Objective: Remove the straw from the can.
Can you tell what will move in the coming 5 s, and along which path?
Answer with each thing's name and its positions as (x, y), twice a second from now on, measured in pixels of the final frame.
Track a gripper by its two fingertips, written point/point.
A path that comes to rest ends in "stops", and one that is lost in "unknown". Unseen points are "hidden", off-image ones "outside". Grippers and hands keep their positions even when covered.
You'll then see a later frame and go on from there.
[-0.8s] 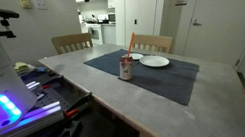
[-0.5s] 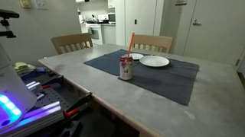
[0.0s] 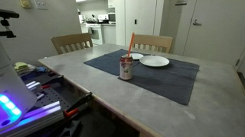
gripper: outside outside/(96, 1) (118, 6)/(108, 10) (128, 14)/(117, 16) (127, 17)/(115, 19) (131, 21)/(117, 24) (142, 30)/(126, 30) (143, 36)/(128, 35) (143, 39)/(129, 37) (138, 44)/(130, 43) (133, 44)/(131, 44)

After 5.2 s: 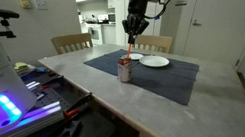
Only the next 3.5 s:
orange straw: (129, 55) (126, 49) (123, 41) (121, 29) (117, 18) (112, 24) (107, 35) (103, 47)
pink soda can: (124, 69) (122, 71) (120, 72) stops
gripper: (133, 44)/(131, 43) (135, 38)/(134, 38) (127, 23)/(126, 23) (124, 10)/(123, 10) outside (107, 9)/(107, 9) (103, 32)/(102, 31) (104, 39)/(103, 38)

